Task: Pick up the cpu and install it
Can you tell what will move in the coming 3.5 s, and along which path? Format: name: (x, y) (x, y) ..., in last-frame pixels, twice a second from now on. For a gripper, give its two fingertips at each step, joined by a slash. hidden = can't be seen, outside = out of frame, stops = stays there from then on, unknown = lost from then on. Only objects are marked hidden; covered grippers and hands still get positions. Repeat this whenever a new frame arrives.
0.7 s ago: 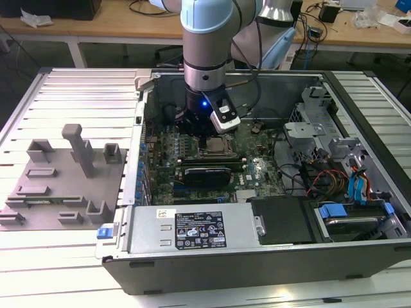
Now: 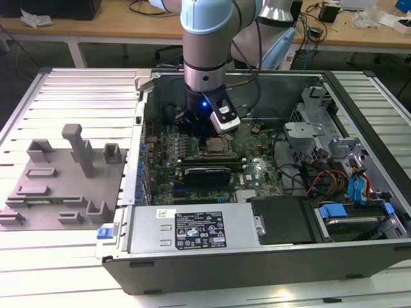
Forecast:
gripper: (203, 147)/(203, 147) (203, 147)/(203, 147) (203, 146)/(203, 146) (203, 145)/(203, 145) (203, 142)/(203, 142) (204, 142)/(203, 142) (211, 142)/(211, 142) (216, 141)/(216, 141)

